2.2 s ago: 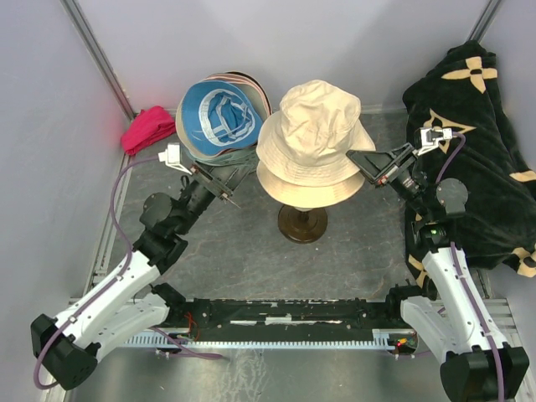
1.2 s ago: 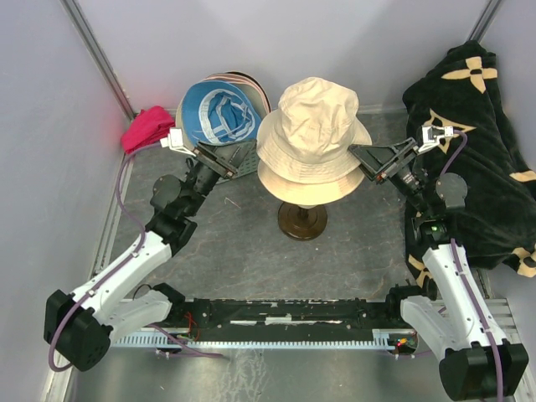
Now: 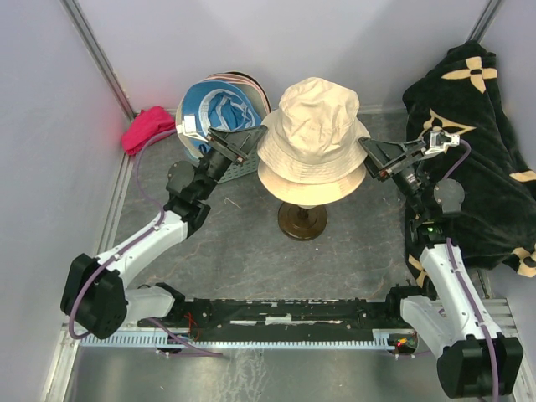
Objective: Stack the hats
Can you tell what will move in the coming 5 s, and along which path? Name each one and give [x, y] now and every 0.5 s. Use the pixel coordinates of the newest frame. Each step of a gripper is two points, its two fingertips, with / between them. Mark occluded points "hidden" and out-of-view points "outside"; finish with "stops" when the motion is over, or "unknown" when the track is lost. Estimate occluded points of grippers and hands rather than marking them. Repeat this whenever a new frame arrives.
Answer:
beige bucket hat: [314, 134] [314, 134] [314, 134] [313, 138] [312, 144] [313, 146] stops
robot's left gripper: [263, 129]/[265, 126] [266, 129]/[266, 128] [267, 129]/[267, 129] [267, 134]/[267, 134] [265, 141]/[265, 141] [265, 146]/[265, 146] [266, 149]/[266, 149] [269, 150]/[269, 150] [270, 151]/[270, 151] [270, 152]/[270, 152] [269, 169]/[271, 166]
robot's right gripper: [361, 138]/[358, 144] [364, 128]/[359, 134] [362, 127]/[362, 127] [361, 134]/[361, 134] [360, 142]/[360, 142] [359, 146]/[359, 146] [358, 149]/[358, 149] [358, 152]/[358, 152] [358, 153]/[358, 153] [358, 151]/[358, 151] [360, 153]/[357, 158]

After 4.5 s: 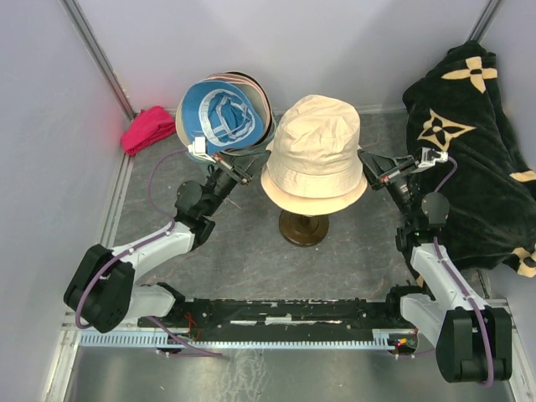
robot's left gripper: [270, 152]/[270, 152] [270, 168]/[272, 166] [249, 166]/[252, 162] [244, 159]/[247, 155] [248, 156]/[251, 153] [229, 156]/[235, 149] [216, 136]/[225, 128] [224, 89]/[237, 81] [225, 81]/[238, 70] [223, 93]/[236, 81] [226, 98]/[238, 87]
robot's right gripper: [358, 151]/[358, 151] [359, 153]/[357, 158] [365, 152]/[362, 159] [376, 143]/[374, 150] [382, 157]/[382, 165] [373, 193]/[379, 200] [366, 217]/[376, 222] [370, 216]/[381, 220] stops

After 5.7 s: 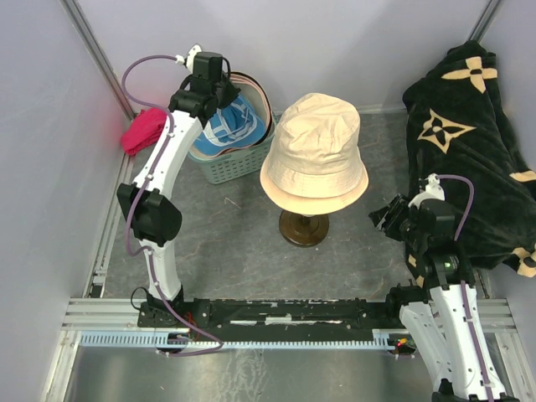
blue bucket hat: [224, 119] [225, 116] [226, 112] [251, 76] [292, 64] [310, 62] [319, 60] [327, 60] [331, 63] stops
robot's left gripper: [236, 92]/[236, 92] [231, 82]/[231, 82] [233, 67]/[233, 67] [250, 31]/[250, 31] [295, 24]/[295, 24] [318, 29]/[318, 29] [318, 20]/[318, 20] [321, 21]/[321, 21] [327, 28]/[327, 28] stops
robot's right gripper: [370, 214]/[381, 219] [376, 199]/[388, 204] [393, 142]/[406, 148] [384, 84]/[395, 89] [360, 58]/[368, 61] [348, 60]/[358, 62] [361, 94]/[366, 106] [369, 86]/[363, 99] [364, 92]/[365, 104] [350, 108]/[360, 115] [343, 98]/[352, 104]

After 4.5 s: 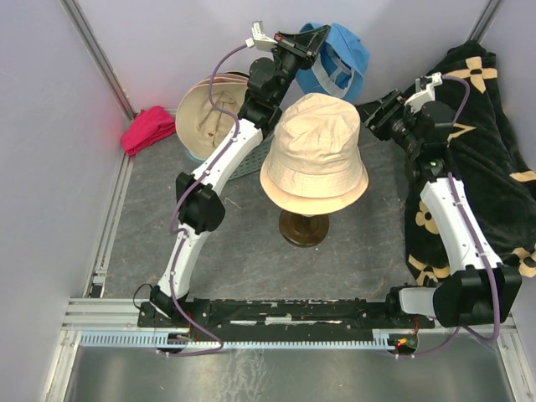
blue bucket hat: [332, 63] [332, 63] [335, 57] [340, 45] [345, 33] [349, 30] [346, 37] [342, 50] [340, 65] [337, 81] [330, 93]
robot's left gripper: [328, 27]/[328, 27] [329, 27]/[329, 27] [320, 24]/[320, 24] [313, 14]/[313, 14] [313, 9]/[313, 9] [312, 11]/[312, 11] [307, 24]/[307, 24] [302, 44]/[302, 44] [296, 67]/[296, 67] [296, 86]/[296, 86] [286, 109]/[286, 109]
robot's right gripper: [351, 108]/[360, 115] [343, 98]/[354, 103] [351, 89]/[351, 89] [359, 77]/[359, 77] [369, 70]/[369, 70] [377, 67]/[377, 67] [376, 74]/[376, 74] [377, 87]/[377, 87] [378, 101]/[378, 101] [380, 113]/[380, 113] [375, 122]/[375, 122]

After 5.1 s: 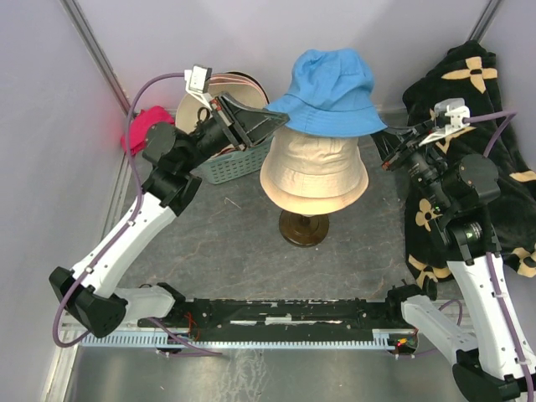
beige bucket hat: [315, 147] [315, 148] [315, 151] [315, 153] [315, 152] [338, 141] [356, 128] [324, 116] [288, 126] stops
peach bucket hat: [314, 161] [314, 161] [314, 165] [314, 166] [314, 164] [333, 153] [348, 139] [319, 126] [286, 137] stops
blue bucket hat: [328, 95] [324, 110] [320, 124] [318, 133] [316, 137] [347, 124] [373, 109] [338, 98] [293, 112] stops
mannequin head stand with wooden base: [310, 178] [310, 178] [310, 179] [310, 180] [310, 178] [321, 172] [330, 164] [308, 153] [288, 157] stops
robot's left gripper: [284, 111]/[284, 111] [280, 132]/[280, 132] [273, 156]/[273, 156] [274, 167]/[274, 167] [277, 176]/[277, 176] [276, 184]/[276, 184] [276, 189]/[276, 189] [273, 183]/[273, 183] [269, 185]/[269, 185] [258, 179]/[259, 179] [242, 142]/[246, 140]
robot's right gripper: [375, 123]/[375, 123] [373, 136]/[373, 136] [370, 148]/[370, 148] [371, 154]/[371, 154] [368, 153]/[368, 153] [377, 154]/[377, 154] [390, 156]/[390, 156] [341, 144]/[341, 144] [312, 158]/[312, 158] [311, 162]/[318, 156] [321, 165]/[340, 153]

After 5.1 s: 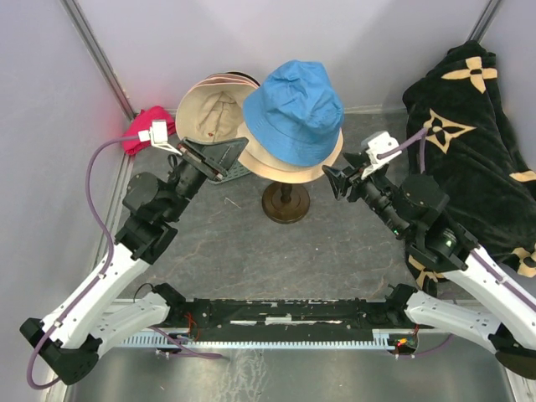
robot's left gripper: [241, 139]/[245, 137] [213, 103]/[218, 96] [220, 92]/[217, 84] [232, 87]/[228, 80] [238, 93]/[234, 86] [246, 89]/[241, 83] [251, 93]/[246, 87] [252, 97]/[248, 92] [249, 95]/[245, 91] [248, 94]/[248, 94] [249, 99]/[249, 99]
robot's right gripper: [324, 165]/[342, 153] [354, 156]/[379, 155] [377, 121]/[387, 136] [356, 115]/[356, 130] [345, 113]/[344, 127] [342, 111]/[340, 124] [341, 111]/[339, 124] [341, 112]/[339, 124] [341, 112]/[339, 125] [340, 110]/[339, 122] [339, 111]/[338, 120]

